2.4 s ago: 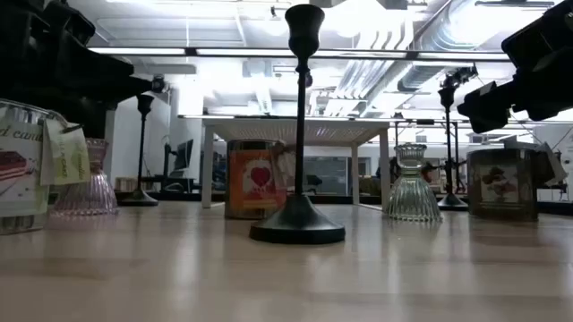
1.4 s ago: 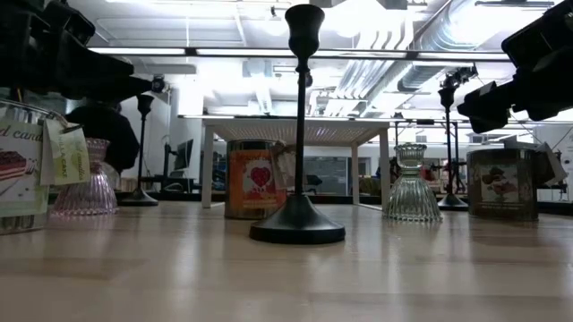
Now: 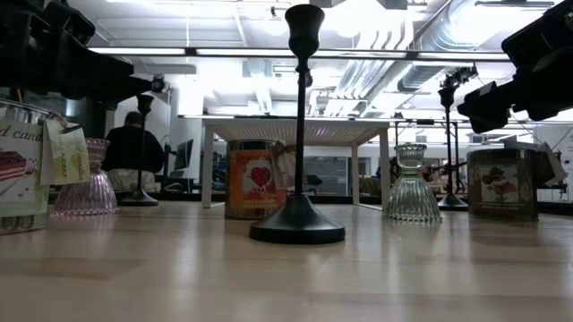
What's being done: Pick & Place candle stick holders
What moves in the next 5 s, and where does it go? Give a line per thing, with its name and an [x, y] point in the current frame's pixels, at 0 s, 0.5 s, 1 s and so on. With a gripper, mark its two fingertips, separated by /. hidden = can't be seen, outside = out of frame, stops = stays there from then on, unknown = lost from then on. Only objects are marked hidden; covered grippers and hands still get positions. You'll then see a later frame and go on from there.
robot's right gripper: [489, 100]/[460, 112] [489, 100]/[460, 112] [489, 100]/[460, 112] [489, 100]/[460, 112] [489, 100]/[460, 112] [489, 99]/[459, 111] [484, 15]/[454, 45] [474, 13]/[450, 48] [466, 32]/[461, 63] [511, 56]/[521, 76] [565, 108]/outside

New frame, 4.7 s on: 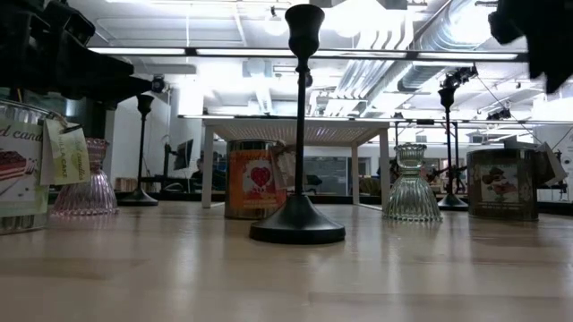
brown-label candle tin: [503, 184] [503, 184] [503, 184] [503, 184] [503, 184] [483, 183] [461, 183] [451, 182] [449, 182] [453, 183] [453, 175]
clear ribbed glass candle holder: [411, 183] [411, 183] [411, 183] [411, 183] [411, 183] [401, 183] [391, 183] [381, 183] stops
robot's right gripper: [541, 83]/[555, 94] [566, 113]/outside [524, 133]/[543, 135] [514, 147]/[531, 147] [511, 158]/[526, 157] [510, 165]/[525, 163] [464, 159]/[481, 166] [463, 168]/[473, 173] [466, 170]/[470, 171] [464, 170]/[464, 170] [456, 145]/[456, 145]

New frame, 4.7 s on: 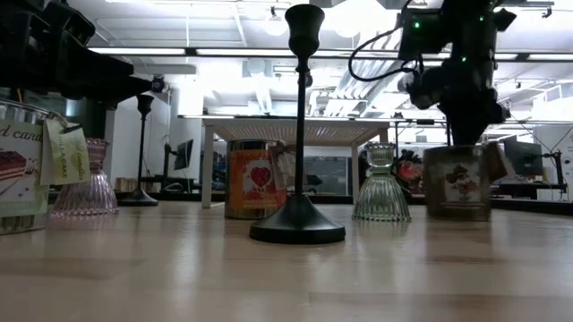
brown-label candle tin: [457, 183] [450, 168] [381, 67] [357, 85] [337, 101] [337, 107] [338, 113] stops
robot's right gripper: [463, 156]/[463, 156] [452, 139]/[452, 139] [391, 57]/[391, 57] [344, 77]/[344, 78] [349, 90]/[349, 90] [350, 95]/[350, 95] [347, 102]/[347, 102] [347, 103]/[347, 103] [349, 106]/[349, 106] [347, 104]/[348, 105] [347, 94]/[355, 99]

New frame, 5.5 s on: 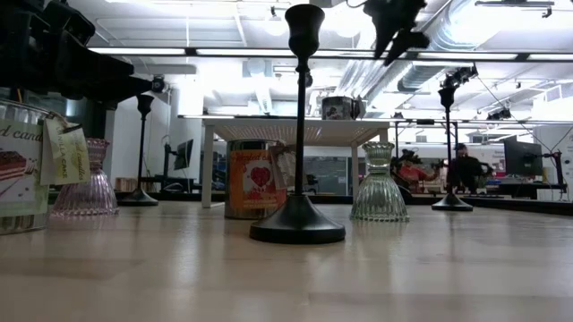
robot's left gripper: [150, 88]/[131, 74] [150, 88]/[131, 74] [150, 88]/[131, 74] [150, 88]/[132, 74] [149, 89]/[132, 72] [154, 78]/[143, 57] [163, 63]/[152, 39] [133, 66]/[122, 29] [86, 70]/[80, 26] outside outside
robot's right gripper: [378, 60]/[387, 65] [397, 34]/[405, 40] [415, 37]/[422, 45] [416, 64]/[422, 74] [413, 53]/[415, 66] [409, 82]/[411, 93] [406, 68]/[408, 80] [409, 68]/[411, 79] [413, 74]/[414, 84] stops

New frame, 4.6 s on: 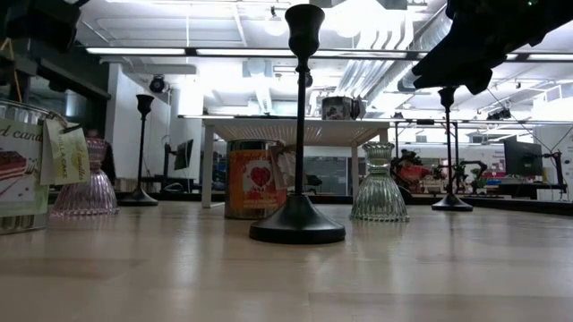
green-label candle tin: [13, 167] [13, 167] [13, 167] [13, 167] [11, 166] [10, 166] [10, 166] [10, 166] [9, 166] [18, 157] [30, 145]

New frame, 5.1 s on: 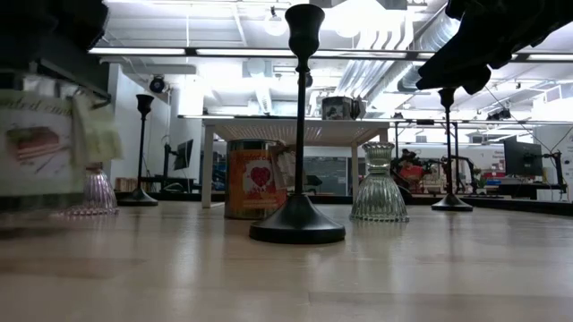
green-label candle tin: [32, 142] [109, 97] [185, 68] [233, 80] [256, 93] [261, 96] [261, 96] [261, 96] [262, 96] [264, 98] [267, 100]
robot's left gripper: [11, 99]/[11, 99] [100, 63]/[100, 63] [185, 45]/[185, 45] [235, 58]/[235, 58] [251, 83]/[251, 83] [256, 79]/[256, 79] [219, 47]/[219, 47] [226, 88]/[226, 88] [243, 101]/[243, 101] [247, 103]/[247, 103] [247, 107]/[247, 107]
robot's right gripper: [419, 76]/[417, 86] [419, 76]/[417, 86] [419, 76]/[417, 86] [419, 75]/[417, 86] [420, 75]/[417, 86] [420, 74]/[418, 86] [420, 74]/[418, 86] [420, 74]/[418, 86] [413, 69]/[413, 81] [410, 67]/[411, 80] [409, 67]/[411, 79]

